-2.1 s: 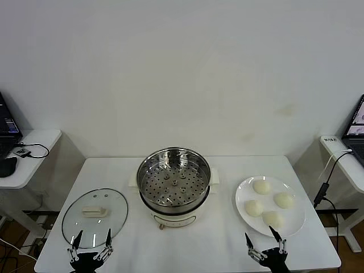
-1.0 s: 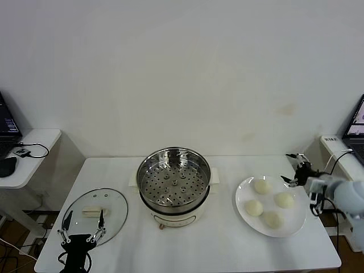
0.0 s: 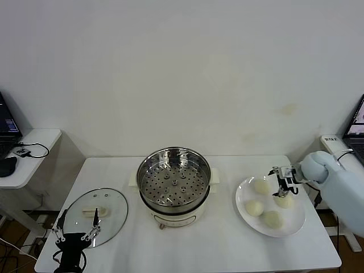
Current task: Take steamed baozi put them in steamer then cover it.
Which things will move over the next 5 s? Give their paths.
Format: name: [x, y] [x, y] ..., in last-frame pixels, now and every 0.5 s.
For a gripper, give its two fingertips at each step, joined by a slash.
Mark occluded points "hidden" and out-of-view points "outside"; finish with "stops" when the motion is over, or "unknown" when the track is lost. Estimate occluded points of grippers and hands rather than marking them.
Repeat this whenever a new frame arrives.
white baozi: [262, 187] [262, 187] [262, 186] [262, 182] [266, 163] [222, 135] [179, 150] [173, 157] [173, 162] stops
robot's left gripper: [65, 211]/[95, 210] [62, 212]/[93, 210] [62, 212]/[93, 210] [62, 212]/[92, 211] [66, 211]/[96, 209] [64, 209]/[94, 208] [60, 211]/[90, 209] [59, 211]/[89, 208] [58, 211]/[88, 208] [57, 208]/[87, 206] [60, 202]/[91, 200]
robot's right gripper: [267, 176]/[271, 195] [262, 177]/[266, 195] [260, 180]/[264, 194] [263, 177]/[266, 189] [255, 145]/[258, 159] [201, 132]/[207, 146] [169, 150]/[180, 160] [169, 157]/[181, 164] [165, 159]/[181, 166] [173, 141]/[191, 152] [230, 146]/[242, 165]

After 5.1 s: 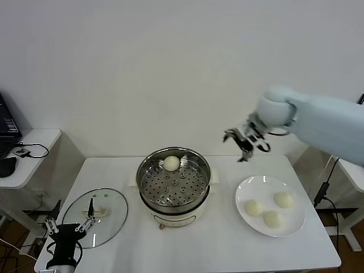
white baozi: [254, 208] [254, 208] [254, 208] [254, 207] [254, 207] [254, 207] [237, 179] [221, 151] [200, 154] [178, 165] [157, 176]
robot's left gripper: [60, 201]/[91, 200] [58, 201]/[89, 199] [59, 202]/[90, 200] [57, 202]/[88, 200] [58, 202]/[89, 200] [59, 202]/[90, 200] [60, 199]/[91, 198] [57, 196]/[89, 195] [52, 197]/[84, 195] stops
robot's right gripper: [238, 152]/[249, 173] [258, 184]/[266, 205] [262, 196]/[270, 217] [256, 196]/[262, 215] [253, 199]/[258, 216] [254, 199]/[258, 212] [252, 168]/[257, 182] [217, 139]/[221, 153] [171, 152]/[175, 166] [155, 168]/[158, 181] [156, 167]/[161, 185]

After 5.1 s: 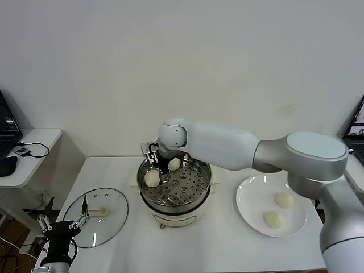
white baozi: [274, 219] [274, 219] [274, 219] [274, 219] [274, 219] [275, 219] [274, 218] [272, 203] [247, 159] [199, 155] [177, 177]
robot's left gripper: [53, 199]/[85, 196] [58, 197]/[89, 195] [64, 199]/[95, 198] [66, 201]/[96, 200] [65, 201]/[96, 200] [65, 201]/[95, 200] [64, 202]/[94, 200] [64, 200]/[94, 199] [64, 199]/[94, 198] [60, 200]/[91, 198] [57, 201]/[88, 198]
robot's right gripper: [157, 163]/[163, 182] [198, 147]/[208, 167] [251, 171]/[262, 192] [277, 196]/[288, 219] [280, 207]/[289, 229] [276, 209]/[284, 230] [274, 212]/[279, 226] [272, 195]/[276, 208] [244, 144]/[248, 158] [190, 148]/[198, 162] [172, 175]/[184, 185]

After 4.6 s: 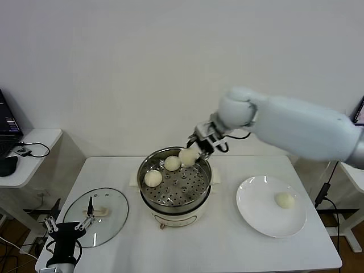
white baozi: [188, 156] [174, 182] [174, 192] [173, 195] stops
white baozi: [284, 200] [284, 200] [284, 200] [284, 200] [284, 200] [284, 200] [284, 200] [284, 200] [285, 199] [285, 194] [278, 173]
robot's left gripper: [59, 200]/[90, 198] [57, 201]/[88, 198] [56, 202]/[87, 199] [56, 202]/[87, 199] [59, 199]/[90, 198] [68, 198]/[98, 198] [68, 199]/[98, 199] [66, 200]/[96, 199] [65, 201]/[96, 200] [66, 201]/[96, 200] [69, 199]/[99, 198]
robot's right gripper: [184, 154]/[193, 167] [171, 178]/[184, 187] [170, 189]/[184, 195] [166, 181]/[187, 190] [207, 150]/[222, 167] [266, 165]/[275, 185] [292, 185]/[298, 206] [291, 192]/[296, 211] [285, 192]/[288, 209] [286, 189]/[288, 202] [279, 165]/[281, 179]

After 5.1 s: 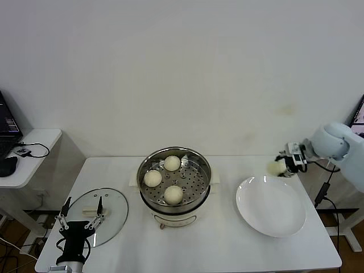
white baozi: [276, 168] [246, 168] [217, 169] [187, 169] [188, 173] [188, 177] stops
robot's left gripper: [70, 198]/[100, 198] [70, 197]/[100, 197] [66, 198]/[96, 196] [64, 197]/[95, 195] [65, 197]/[95, 196] [64, 197]/[95, 195] [64, 193]/[94, 192] [59, 196]/[89, 196] [61, 189]/[84, 199] [78, 197]/[84, 212] [86, 197]/[88, 211]
robot's right gripper: [273, 159]/[275, 174] [228, 145]/[230, 161] [198, 154]/[199, 169] [190, 163]/[191, 178] [190, 166]/[191, 181] [192, 157]/[193, 179] [205, 147]/[199, 170] [224, 130]/[207, 148] [285, 162]/[261, 168] [302, 186]/[277, 188] [304, 194]/[279, 196]

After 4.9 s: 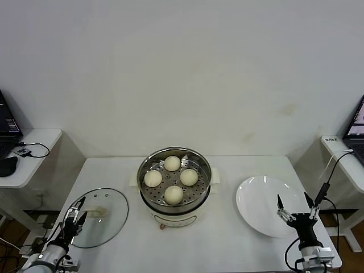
glass lid with cream handle: [95, 218] [95, 218] [95, 218] [95, 218] [94, 218] [84, 209] [78, 191] [109, 180] [140, 169] [163, 168] [172, 173]
robot's left gripper: [84, 197]/[86, 212] [89, 195]/[90, 209] [90, 191]/[92, 205] [90, 188]/[93, 202] [92, 194]/[94, 200] [85, 193]/[86, 194] [67, 166]/[68, 167] [100, 150]/[101, 152] [136, 143]/[137, 145] [160, 145]/[161, 146] [171, 148]/[171, 149]
robot's right gripper: [304, 193]/[279, 195] [304, 197]/[279, 199] [300, 199]/[275, 201] [297, 200]/[272, 202] [296, 201]/[271, 203] [294, 200]/[270, 202] [294, 200]/[269, 203] [287, 201]/[263, 204] [277, 203]/[253, 207] [273, 204]/[250, 208] [273, 204]/[250, 209]

